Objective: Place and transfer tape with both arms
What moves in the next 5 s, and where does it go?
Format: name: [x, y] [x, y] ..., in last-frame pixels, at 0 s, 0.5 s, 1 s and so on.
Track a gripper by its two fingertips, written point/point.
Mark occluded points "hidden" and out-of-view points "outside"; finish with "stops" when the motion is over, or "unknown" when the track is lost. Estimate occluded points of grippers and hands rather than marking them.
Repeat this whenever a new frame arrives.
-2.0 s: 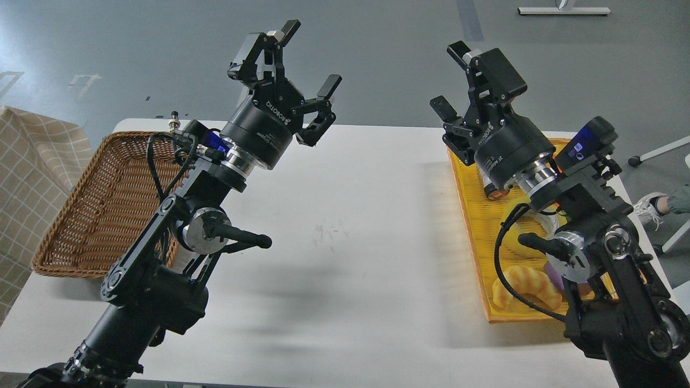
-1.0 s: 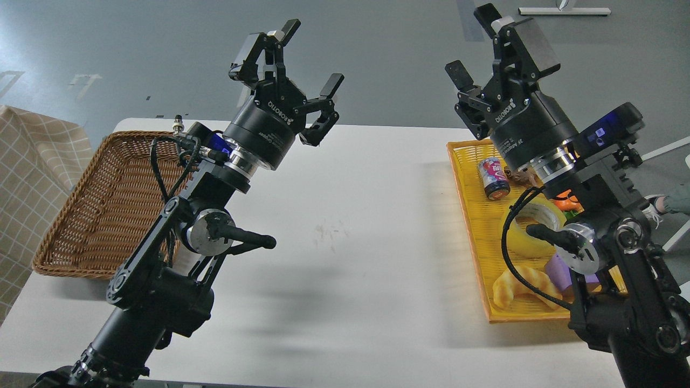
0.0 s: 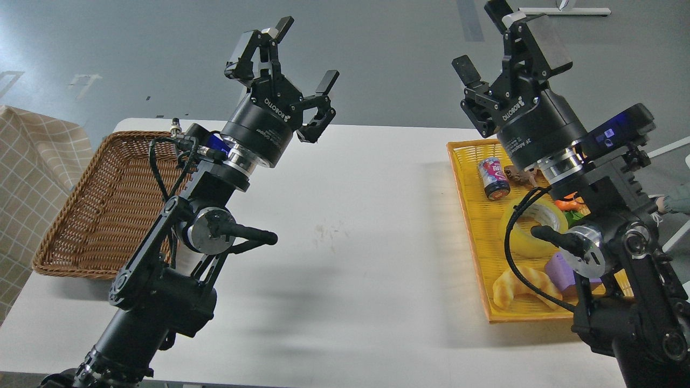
robot's left gripper: [287, 22]/[330, 70] [292, 28]/[333, 76] [293, 25]/[335, 73] [290, 20]/[333, 68] [291, 25]/[334, 73] [289, 25]/[332, 73] [291, 34]/[332, 81] [291, 38]/[332, 85] [289, 42]/[330, 89] [289, 43]/[330, 89] [291, 49]/[331, 95]
robot's right gripper: [494, 1]/[460, 54] [496, 2]/[460, 55] outside/[486, 35] outside/[465, 42] outside/[464, 38] [504, 12]/[468, 58] [525, 60]/[527, 94] [580, 121]/[620, 136] [610, 101]/[641, 123] [645, 82]/[660, 112] [586, 153]/[630, 159]

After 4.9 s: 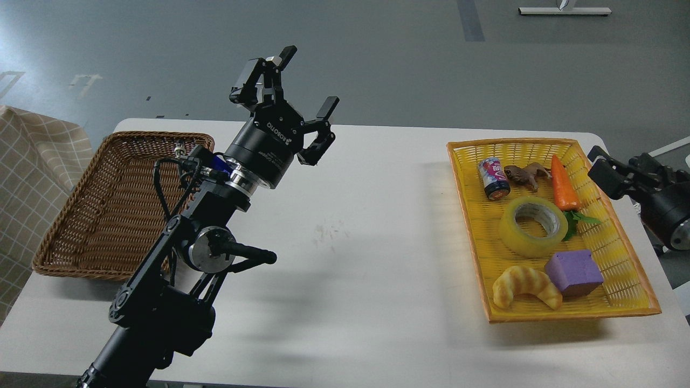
robot's left gripper: [291, 49]/[331, 95] [291, 53]/[331, 98] [290, 52]/[330, 97] [287, 53]/[327, 98] [288, 58]/[327, 103] [287, 64]/[326, 107] stops
robot's right gripper: [593, 150]/[637, 157] [538, 171]/[581, 174] [514, 182]/[555, 186] [507, 186]/[542, 190] [492, 198]/[526, 202] [499, 203]/[534, 206] [490, 214]/[523, 217] [492, 220]/[515, 222] [496, 220]/[508, 221] [495, 221]/[500, 222] [499, 221]/[502, 221]

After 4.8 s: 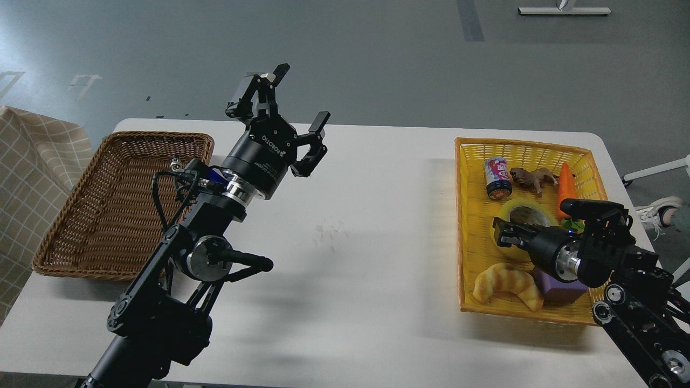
yellow tape roll: [527, 227] [531, 215] [524, 180] [474, 131] [388, 151] [354, 187] [358, 205] [361, 219] [363, 226] [364, 233] [363, 236]
robot's left gripper: [284, 67]/[322, 110] [283, 68]/[321, 111] [284, 66]/[322, 109] [283, 63]/[322, 106] [278, 63]/[317, 106] [268, 61]/[307, 104] [266, 58]/[307, 101] [251, 57]/[293, 100] stops
robot's right gripper: [496, 222]/[500, 222] [503, 213]/[506, 214] [500, 181]/[502, 181] [448, 117]/[449, 117] [348, 148]/[348, 147] [328, 184]/[329, 184] [332, 207]/[333, 207] [335, 216]/[336, 216] [333, 222]/[342, 221] [334, 231]/[346, 230] [327, 227]/[358, 225]

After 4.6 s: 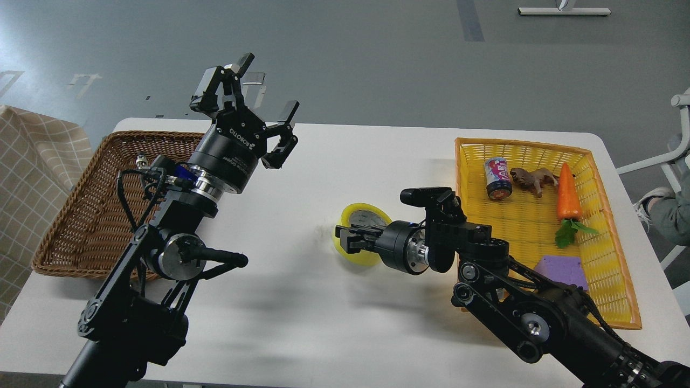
robot's left gripper: [248, 56]/[291, 99] [248, 56]/[291, 99] [244, 52]/[286, 96] [243, 20]/[288, 66] [224, 0]/[279, 44] [310, 7]/[319, 50] [411, 131]/[373, 129] [383, 190]/[348, 169] [376, 201]/[341, 179] [366, 215]/[332, 195] [371, 233]/[338, 211]
robot's right gripper: [333, 231]/[349, 230] [327, 213]/[363, 212] [361, 116]/[394, 129] outside/[449, 52] outside/[472, 2] outside outside outside outside outside outside

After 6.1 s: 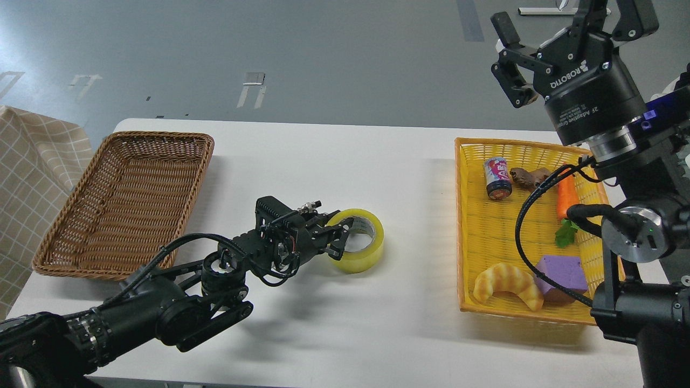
yellow tape roll: [354, 240] [356, 226] [334, 198] [286, 148] [219, 144] [157, 148] [142, 173] [129, 183] [117, 179] [130, 179] [165, 182]
brown wicker basket: [127, 205] [127, 205] [127, 205] [127, 205] [127, 205] [127, 205] [127, 205] [127, 205] [127, 205] [127, 205] [159, 201]
robot's left gripper: [345, 221]/[345, 221] [346, 210]/[346, 210] [322, 179]/[322, 179] [272, 127]/[272, 127] [202, 105]/[202, 105] [141, 128]/[141, 128] [122, 161]/[121, 161] [117, 168]/[114, 167] [99, 164]/[94, 163] [123, 168]/[96, 160] [154, 177]/[120, 168]
robot's right gripper: outside/[502, 9] outside/[503, 11] outside/[501, 17] outside/[501, 23] outside/[502, 29] outside/[503, 30] outside/[502, 33] outside/[501, 38] stops

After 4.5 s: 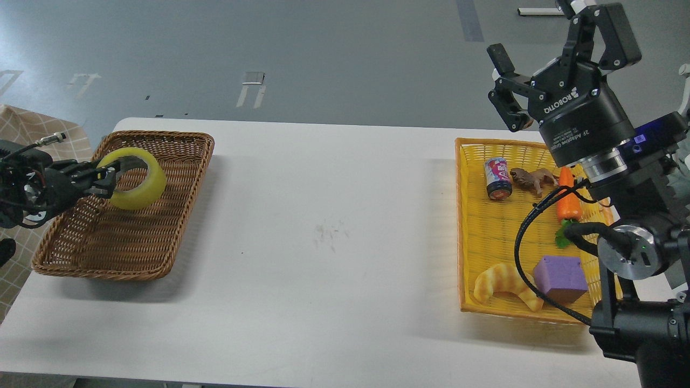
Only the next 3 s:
yellow tape roll: [132, 179] [168, 182] stops
brown wicker basket: [127, 205] [162, 200] stops
robot's left gripper: [125, 168]/[97, 161] [154, 176]/[119, 167] [133, 156]/[93, 151] [121, 84]/[87, 94] outside/[177, 28] outside outside
robot's right gripper: outside/[497, 41] outside/[500, 43] outside/[500, 51] outside/[497, 51] outside/[498, 44] outside/[489, 12] outside

